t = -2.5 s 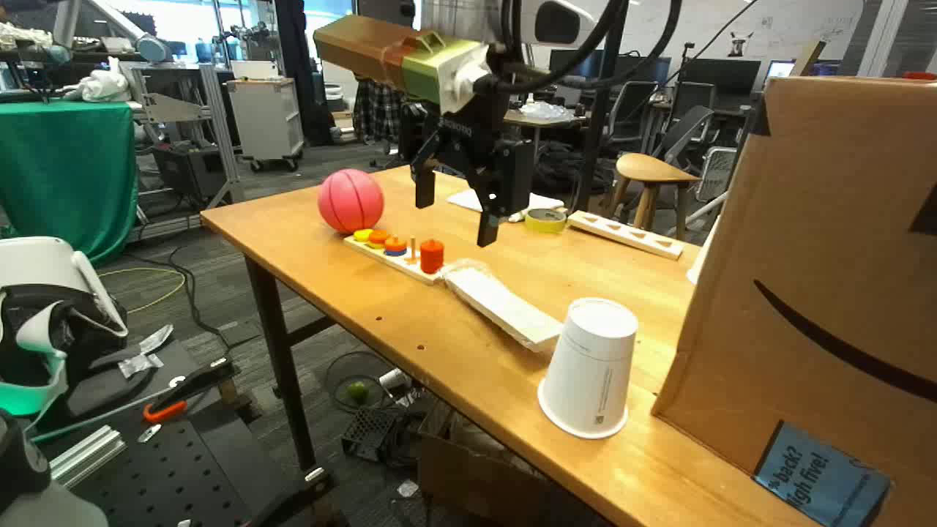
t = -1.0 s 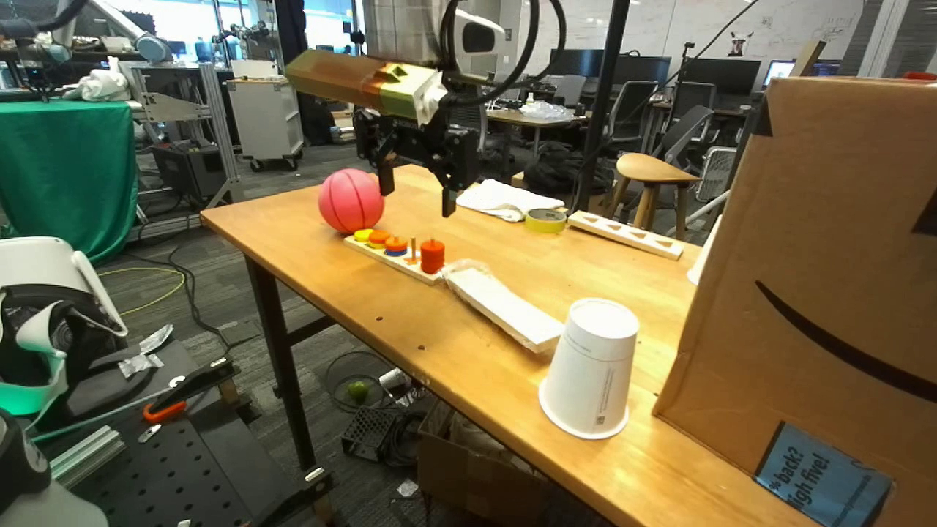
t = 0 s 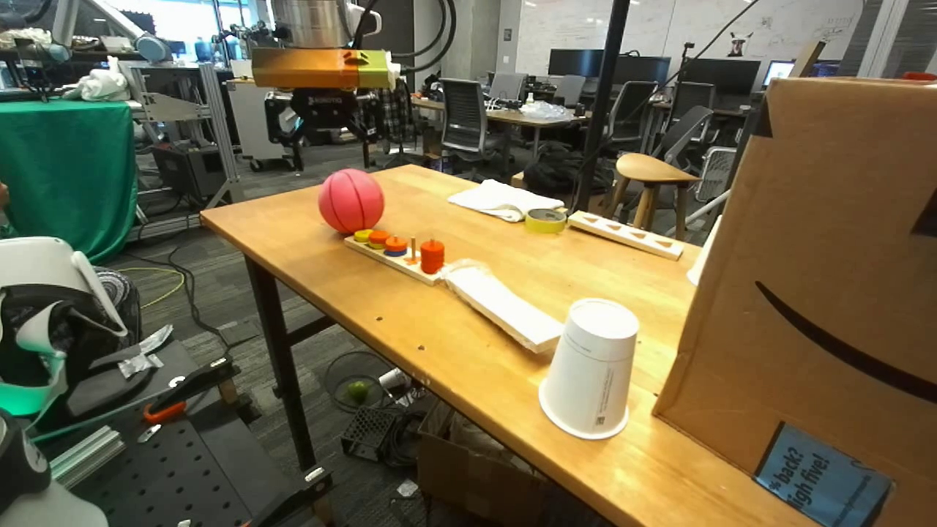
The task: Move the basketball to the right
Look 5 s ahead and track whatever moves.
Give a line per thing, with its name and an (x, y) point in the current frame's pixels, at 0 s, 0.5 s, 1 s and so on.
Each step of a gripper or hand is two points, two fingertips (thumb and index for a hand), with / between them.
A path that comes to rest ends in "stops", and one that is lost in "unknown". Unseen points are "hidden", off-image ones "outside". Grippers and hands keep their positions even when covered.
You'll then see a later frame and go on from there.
pink basketball: (351, 202) (351, 202) (351, 202) (356, 203) (361, 203) (373, 205) (415, 210) (446, 214) (434, 210) (406, 202) (363, 195)
wooden peg board with coloured rings: (397, 253) (397, 253) (397, 253) (399, 254) (401, 255) (405, 257) (418, 262) (429, 266) stops
plastic-wrapped wooden plank: (504, 306) (504, 306) (504, 306) (505, 307) (506, 308) (510, 311) (525, 320) (537, 328) stops
white paper cup: (590, 369) (590, 369) (590, 369) (591, 370) (591, 371) (595, 374) (612, 388) (625, 398) stops
operator's hand: outside (16, 158)/(36, 170) (32, 164)/(53, 180) (38, 184)/(56, 200) (45, 204)/(59, 221) (50, 220)/(61, 237) outside outside outside outside outside
gripper: (364, 165)/(304, 169) (361, 149)/(311, 161) (305, 145)/(265, 161) (267, 153)/(241, 170) (292, 149)/(286, 164) (360, 189)/(353, 196) (438, 171)/(435, 181) (517, 159)/(517, 175) (503, 171)/(502, 190) (455, 130)/(457, 153) (414, 139)/(405, 160)

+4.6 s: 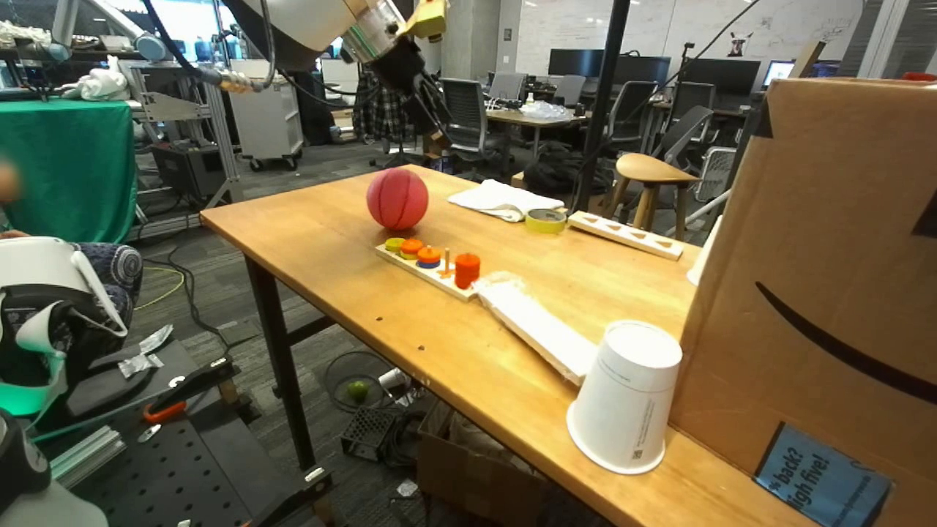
pink basketball: (397, 199) (355, 194) (342, 195) (344, 200) (346, 205) (349, 202) (358, 202) (373, 209) (392, 210) (412, 206) (417, 203)
operator's hand: outside (28, 157)/(50, 174) (33, 167)/(52, 185) (39, 182)/(56, 201) (46, 198)/(60, 217) (50, 204)/(61, 223) (43, 212)/(56, 228) (22, 226)/(41, 237) outside outside outside
gripper: (446, 122)/(446, 145) (405, 149)/(393, 169) (348, 157)/(329, 165) (325, 142)/(308, 140) (327, 170)/(312, 162) (327, 179)/(315, 168) (327, 184)/(318, 170) (335, 197)/(327, 183) (382, 192)/(380, 189) (427, 172)/(428, 178) (485, 188)/(485, 195)

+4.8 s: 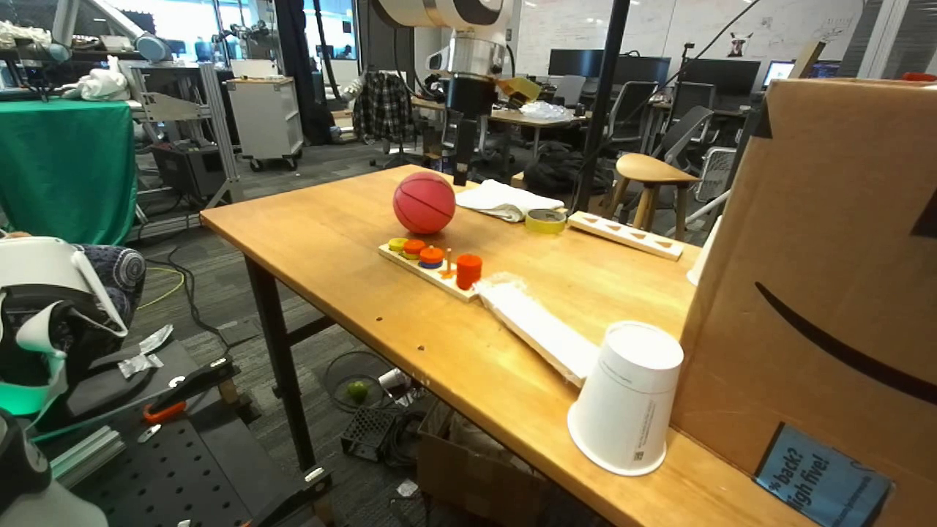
pink basketball: (425, 203) (404, 204) (367, 205) (341, 203) (364, 196) (378, 195) (373, 199) (370, 198) (367, 197) (364, 197) (359, 201)
gripper: (459, 179)/(460, 186) (511, 193)/(508, 201) (504, 195)/(498, 201) (464, 179)/(456, 183) (425, 177)/(417, 178) (384, 205)/(379, 201) (343, 208)/(341, 198) (298, 197)/(309, 187) (278, 186)/(297, 183) (281, 159)/(303, 170) (283, 156)/(304, 171)

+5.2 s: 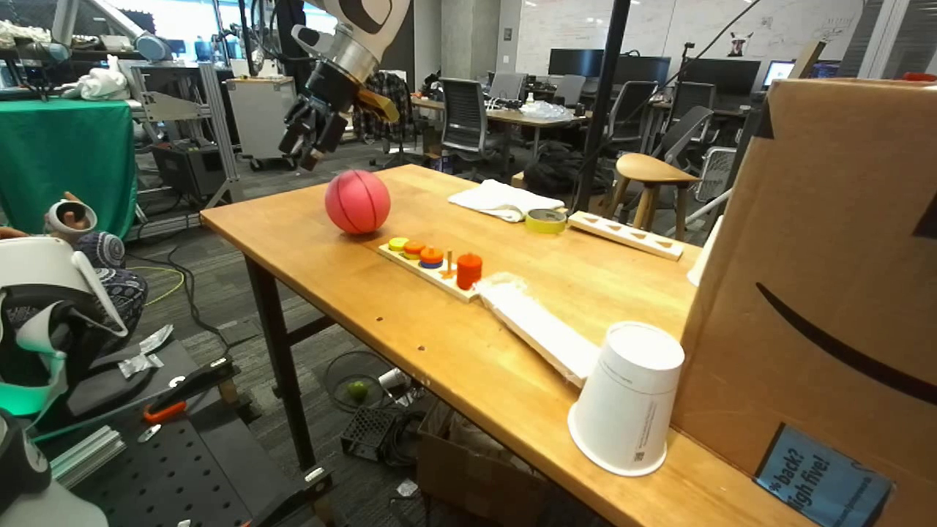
pink basketball: (357, 202) (362, 200) (377, 199) (397, 199) (427, 203) (465, 205) (501, 215) (578, 245) (583, 258) (583, 269) (580, 276)
gripper: (285, 154)/(306, 169) (298, 167)/(318, 183) (321, 173)/(341, 189) (370, 177)/(392, 190) (426, 187)/(447, 196) (493, 187)/(516, 191) (556, 164)/(577, 164) (542, 162)/(554, 165) (508, 180)/(511, 185) (521, 193)/(517, 201) (544, 202)/(530, 216)

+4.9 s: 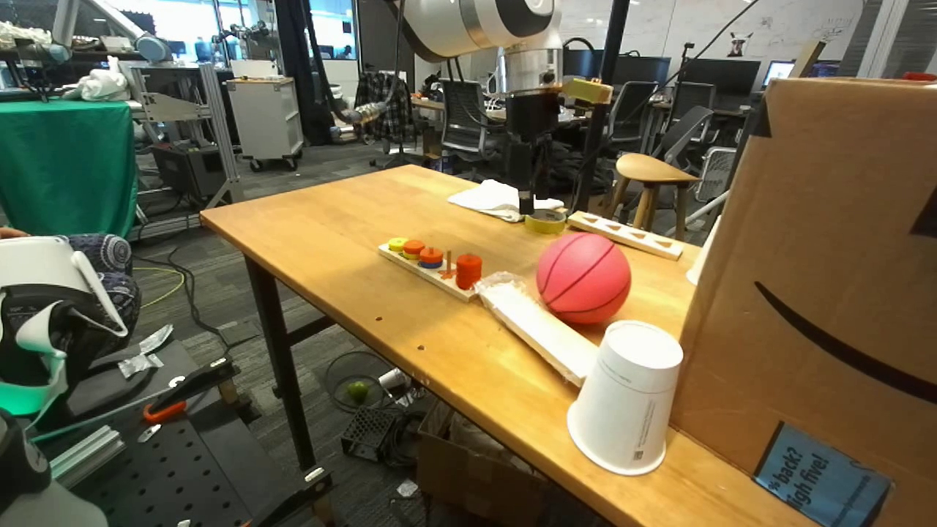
pink basketball: (583, 278) (560, 265) (541, 257) (545, 257) (553, 264) (562, 268) (598, 268) (611, 268) (584, 274) (566, 265) (546, 262)
gripper: (541, 201)/(528, 214) (548, 211)/(532, 224) (525, 225)/(505, 235) (513, 233)/(494, 241) (520, 243)/(500, 249) (538, 257)/(517, 261) (605, 217)/(591, 226) (647, 156)/(643, 174) (550, 191)/(521, 202) (487, 184)/(452, 186) (505, 211)/(477, 224)

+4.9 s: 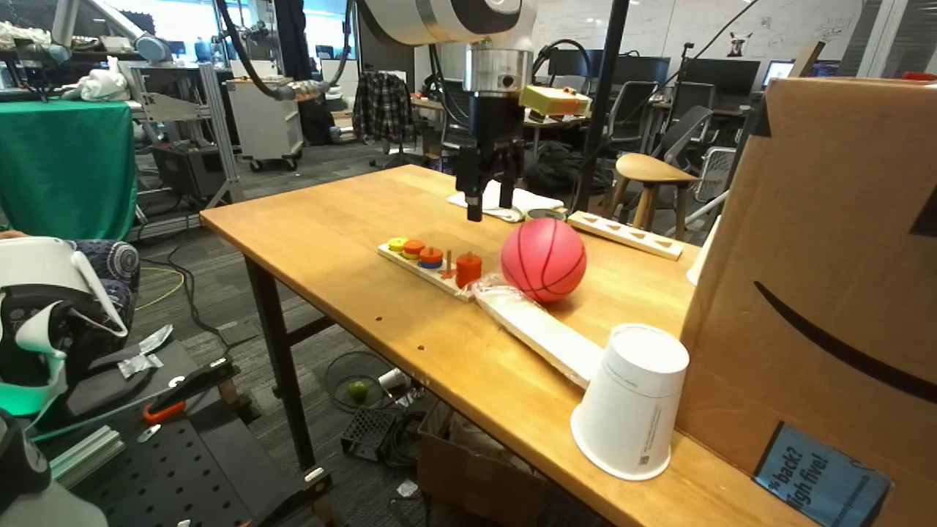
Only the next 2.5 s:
pink basketball: (543, 261) (567, 270) (591, 279) (637, 287) (643, 274) (646, 266)
gripper: (505, 209)/(476, 221) (497, 241)/(468, 254) (525, 258)/(497, 271) (650, 204)/(624, 227) (664, 184)/(638, 212) (655, 196)/(627, 224)

